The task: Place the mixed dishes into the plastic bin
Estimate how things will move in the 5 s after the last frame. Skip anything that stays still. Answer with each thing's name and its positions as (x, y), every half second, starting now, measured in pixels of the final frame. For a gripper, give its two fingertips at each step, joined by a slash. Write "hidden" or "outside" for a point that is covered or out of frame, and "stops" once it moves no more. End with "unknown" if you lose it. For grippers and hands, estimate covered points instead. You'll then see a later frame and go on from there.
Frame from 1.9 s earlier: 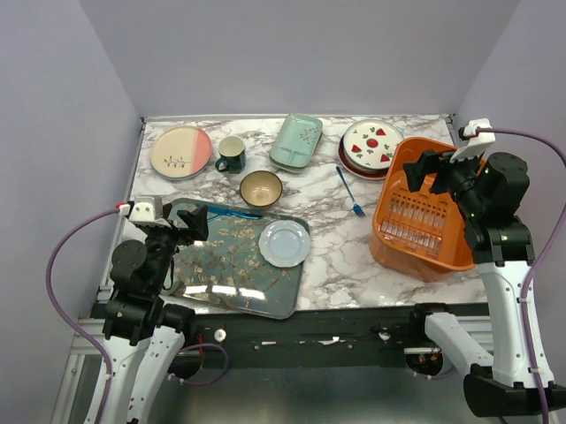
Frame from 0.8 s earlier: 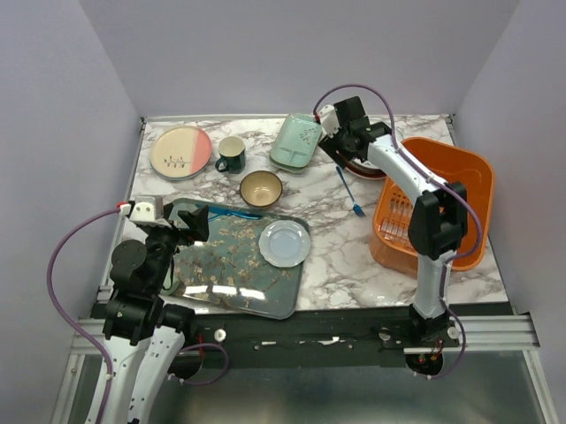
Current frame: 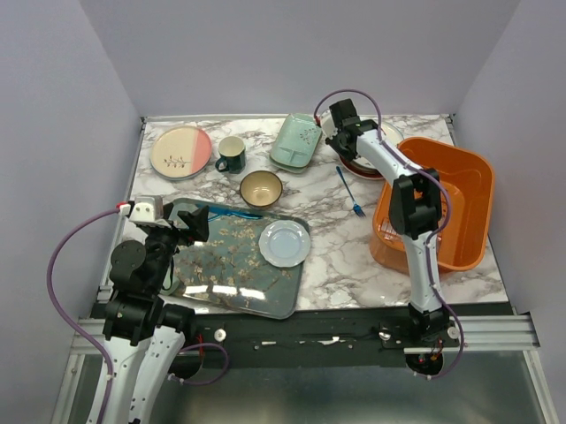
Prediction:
white plate with red fruit pattern: (373, 145) (373, 145) (373, 142) (371, 138) (364, 138) (357, 138) (335, 168) (322, 186) (326, 182) (320, 191) (322, 194)
robot's left gripper: (173, 203)/(206, 204) (174, 202)/(207, 204) (174, 202)/(207, 204) (183, 201)/(214, 204) (231, 204)/(248, 199) (274, 182)/(284, 161) (294, 190)/(304, 165) (302, 188)/(306, 177) (307, 189)/(308, 187) (301, 199)/(301, 198) (299, 198)/(300, 197)
robot's right gripper: (348, 158)/(354, 152) (349, 162)/(352, 158) (351, 161)/(352, 160) (357, 148)/(358, 148) (355, 156)/(356, 155) (348, 160)/(349, 159) (331, 189)/(331, 189) (324, 200)/(324, 200) (327, 211)/(327, 207) (328, 231)/(329, 205) (323, 224)/(322, 210)

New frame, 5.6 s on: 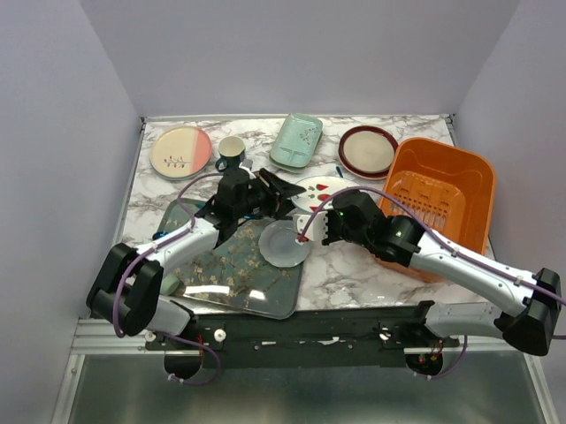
white plate with red fruit pattern: (326, 195) (347, 183) (409, 171) (417, 189) (422, 188) (423, 185) (422, 184) (421, 186) (420, 190) (419, 194) (420, 197)
robot's left gripper: (299, 201)/(304, 187) (273, 180)/(280, 167) (228, 179)/(250, 177) (204, 202)/(233, 205) stops
robot's right gripper: (329, 213)/(329, 212) (352, 201)/(352, 200) (405, 192)/(405, 191) (415, 208)/(416, 207) (422, 209)/(422, 208) (431, 204)/(431, 203) (426, 195)/(427, 193) (422, 198)/(424, 193) (417, 209)/(425, 192) (414, 219)/(425, 195) (412, 220)/(427, 195)

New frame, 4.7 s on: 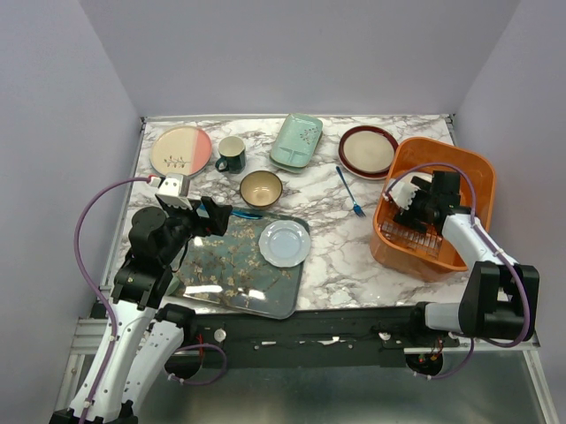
robot's left gripper: (201, 200)/(231, 205) (202, 201)/(231, 205) (203, 201)/(232, 206) (212, 200)/(239, 206) (251, 206)/(272, 206) (304, 178)/(328, 173) (337, 153)/(359, 146) (339, 150)/(350, 143) (340, 151)/(346, 147) stops
robot's right gripper: (413, 220)/(426, 194) (411, 218)/(426, 193) (405, 214)/(424, 190) (399, 201)/(424, 182) (390, 198)/(415, 185) (388, 203)/(411, 191) stops

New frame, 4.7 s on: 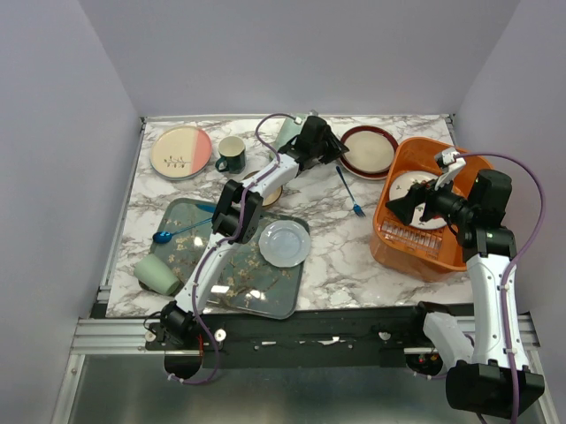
robot's left gripper: (339, 153)/(345, 149) (338, 156)/(344, 151) (339, 156)/(345, 151) (341, 155)/(344, 152) (342, 154)/(343, 154) (338, 151)/(338, 151) (332, 150)/(332, 150) (329, 151)/(330, 150) (332, 141)/(341, 132) (328, 151)/(341, 142) (328, 152)/(341, 143)

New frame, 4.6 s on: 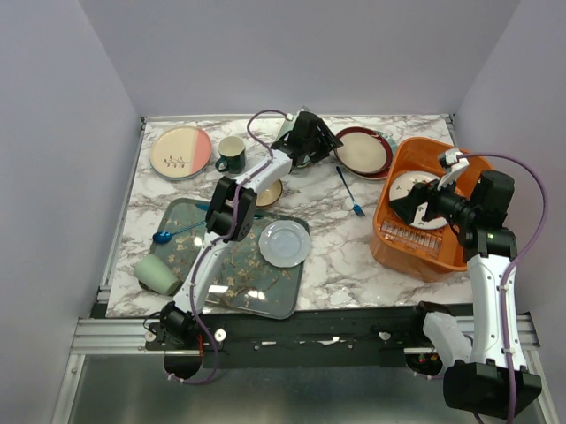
cream plate with dark red rim: (363, 151) (363, 151) (363, 151) (363, 151) (360, 153) (357, 153) (356, 150) (351, 146) (339, 153) (332, 166) (327, 177)
robot's left gripper: (327, 153)/(340, 143) (329, 153)/(341, 144) (334, 156)/(339, 152) (335, 153)/(337, 152) (331, 154)/(332, 153) (329, 154)/(331, 153) (327, 152)/(329, 150) (323, 146)/(324, 145) (310, 155)/(311, 154) (301, 175)/(302, 173) (296, 187)/(297, 185)
robot's right gripper: (390, 202)/(414, 190) (391, 201)/(414, 191) (391, 201)/(414, 191) (391, 201)/(415, 191) (392, 201)/(416, 191) (392, 201)/(416, 191) (391, 202)/(415, 191) (386, 209)/(406, 193) (365, 216)/(378, 185) (345, 220)/(344, 187) (333, 206)/(331, 180)

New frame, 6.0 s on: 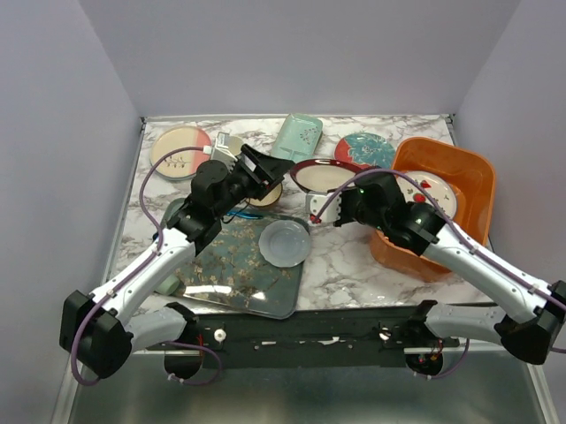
cream plate with dark red rim: (329, 178) (383, 174) (428, 173) (427, 184) (425, 189) (424, 190) (422, 192) (420, 197) stops
robot's left gripper: (282, 175)/(292, 161) (233, 169)/(255, 164) (204, 189)/(235, 192) (205, 197)/(236, 200) stops
robot's right gripper: (339, 195)/(340, 188) (395, 195)/(398, 187) (430, 195)/(435, 189) (433, 208)/(438, 202) (436, 212)/(440, 206) (429, 214)/(433, 208) (426, 213)/(430, 205) (418, 226)/(426, 211) (413, 230)/(425, 208) (413, 220)/(431, 198) (413, 217)/(432, 196)

